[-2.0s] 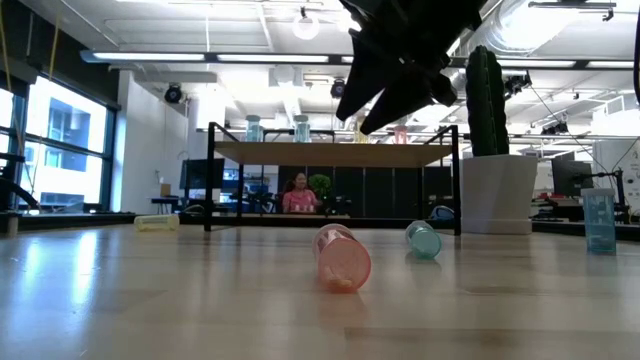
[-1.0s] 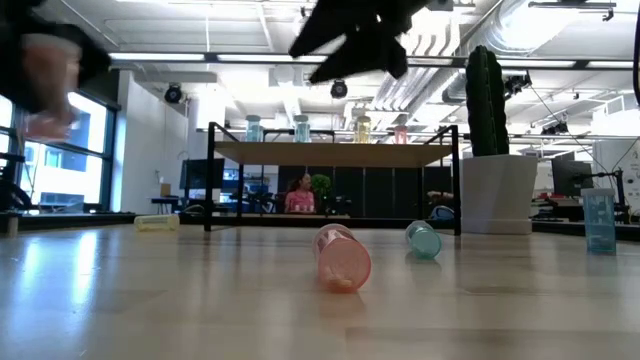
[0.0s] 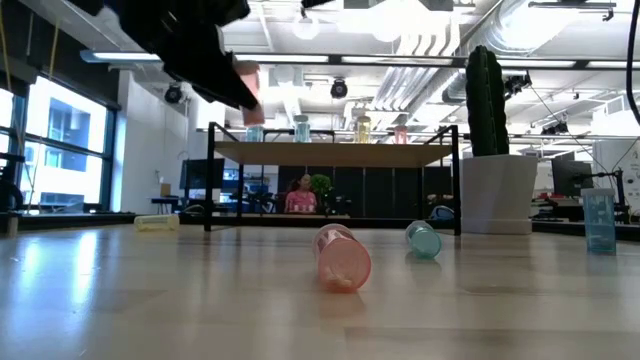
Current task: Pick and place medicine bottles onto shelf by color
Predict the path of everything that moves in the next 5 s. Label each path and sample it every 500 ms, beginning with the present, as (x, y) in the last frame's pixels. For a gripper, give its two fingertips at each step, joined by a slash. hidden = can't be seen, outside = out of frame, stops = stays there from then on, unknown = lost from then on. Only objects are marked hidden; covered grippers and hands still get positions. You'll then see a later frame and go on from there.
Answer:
pink medicine bottle: (250, 93) (258, 104) (260, 104) (260, 104) (270, 93) (273, 91) (274, 88) (287, 67) (323, 34) (352, 66) (382, 98)
robot's left gripper: (258, 111)/(255, 107) (265, 121)/(262, 117) (267, 121)/(264, 118) (267, 121)/(265, 118) (276, 111)/(274, 106) (281, 105)/(279, 101) (281, 106)/(279, 101) (283, 107)/(279, 99) (283, 89)/(281, 81) (280, 90)/(279, 83) (279, 93)/(278, 86)
robot's right gripper: outside/(303, 7) (291, 18)/(305, 33) (276, 33)/(287, 48) (258, 48)/(268, 64) (255, 63)/(266, 77) (259, 68)/(266, 77) (261, 70)/(266, 77) (272, 45)/(276, 52) (323, 10)/(327, 14) (377, 86)/(381, 87) (399, 97)/(405, 99)

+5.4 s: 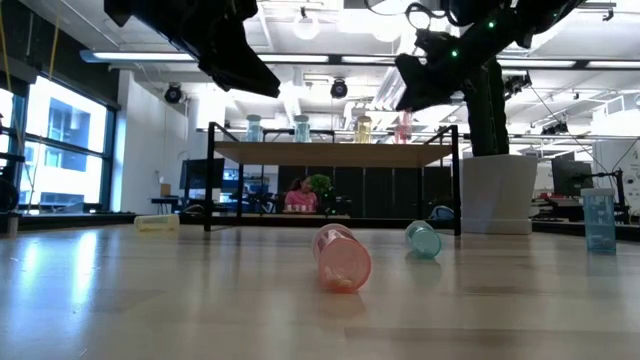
robot's left gripper: (279, 94)/(278, 87) (278, 96)/(279, 90) (279, 96)/(279, 90) (276, 100)/(276, 94) (269, 106)/(269, 101) (240, 99)/(240, 92) (177, 132)/(180, 130) (152, 161)/(158, 164) (127, 190)/(135, 195) (138, 206)/(148, 209) (143, 214)/(153, 217)
robot's right gripper: (397, 110)/(403, 111) (398, 120)/(405, 121) (398, 121)/(405, 123) (395, 119)/(407, 122) (398, 113)/(410, 116) (397, 99)/(408, 102) (388, 84)/(398, 89) (386, 81)/(396, 86) stops

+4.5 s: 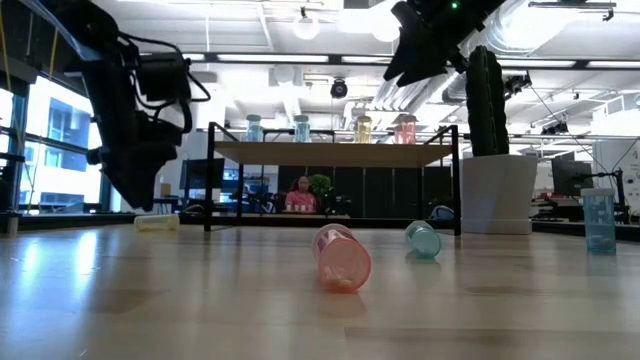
yellow medicine bottle: (157, 223) (157, 223) (157, 220) (156, 218) (160, 208) (178, 151) (199, 92) (225, 40) (258, 12) (293, 21) (313, 20)
robot's left gripper: (138, 206)/(148, 209) (143, 214)/(153, 217) (141, 227)/(150, 231) (144, 228)/(148, 229) (148, 212)/(153, 213) (171, 163)/(176, 162) (190, 98)/(194, 96) (222, 52)/(221, 45) (256, 27)/(254, 18) (298, 38)/(296, 29) (313, 44)/(312, 36)
robot's right gripper: (385, 80)/(396, 85) (385, 79)/(396, 85) (385, 79)/(396, 85) (385, 79)/(396, 85) (383, 79)/(394, 85) (382, 77)/(393, 85) (375, 70)/(386, 79) (341, 12)/(347, 28) outside/(330, 15) outside outside/(326, 11)

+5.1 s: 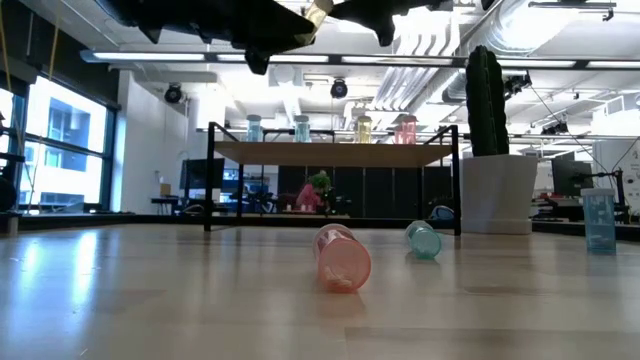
yellow medicine bottle: (315, 18) (315, 16) (315, 14) (325, 13) (346, 18) (366, 79) (366, 118) (366, 126) stops
robot's left gripper: (314, 38)/(313, 30) (315, 33)/(315, 24) (315, 34)/(314, 26) (315, 38)/(314, 28) (308, 45)/(307, 29) (269, 36)/(268, 21) (258, 33)/(256, 18) (256, 40)/(255, 27) stops
robot's right gripper: outside/(326, 11) outside/(316, 11) outside/(314, 7) outside/(315, 7) outside/(349, 7) (364, 70)/(369, 76) (357, 107)/(363, 111) (359, 115)/(364, 118) (357, 117)/(362, 120) (359, 119)/(364, 121) (358, 121)/(367, 125)

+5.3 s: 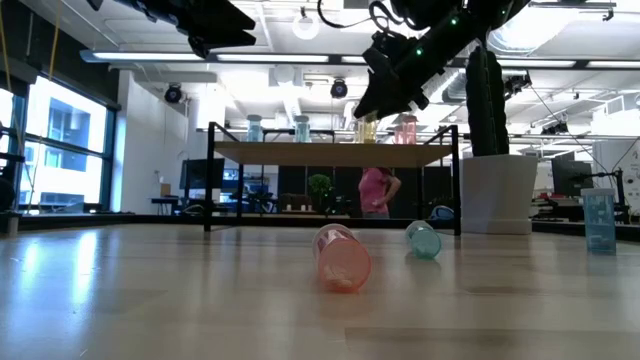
robot's left gripper: (255, 41)/(255, 28) (253, 46)/(253, 33) (251, 52)/(250, 39) (241, 63)/(237, 50) (221, 55)/(210, 35) (214, 53)/(202, 35) (222, 43)/(213, 22) (225, 39)/(216, 17) (226, 41)/(219, 20) stops
robot's right gripper: (356, 117)/(364, 122) (350, 109)/(359, 114) (347, 83)/(356, 89) (350, 52)/(357, 65) (400, 64)/(408, 83) (497, 83)/(511, 100) (579, 129)/(595, 144) (626, 200)/outside outside (615, 222)/(632, 223) (605, 246)/(625, 245)

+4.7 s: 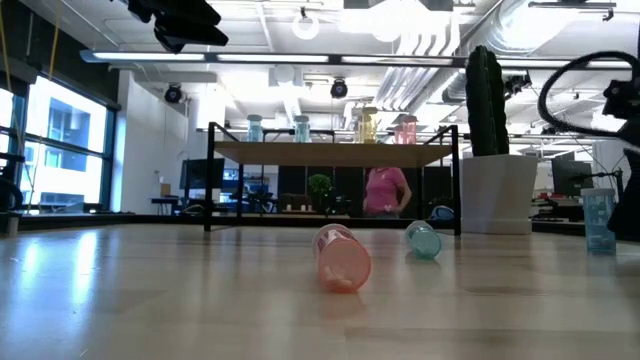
blue medicine bottle: (599, 221) (599, 221) (599, 221) (592, 215) (553, 182) (453, 137) (351, 93) (287, 55) (277, 83) (265, 92) (266, 93)
robot's left gripper: (227, 41)/(220, 23) (227, 41)/(220, 23) (228, 42)/(221, 26) (228, 42)/(221, 26) (220, 47)/(208, 31) (203, 61)/(183, 48) (204, 60)/(184, 49) (228, 28)/(212, 13) (254, 52)/(246, 37) (265, 82)/(257, 67) (277, 85)/(270, 71)
robot's right gripper: (611, 230)/(628, 230) (590, 244)/(610, 243) (583, 246)/(602, 244) (584, 246)/(593, 246) (536, 210)/(546, 212) (436, 143)/(444, 144) (348, 120)/(352, 123) (277, 73)/(280, 80) (267, 101)/(270, 106) (255, 111)/(259, 116) (256, 112)/(260, 117)

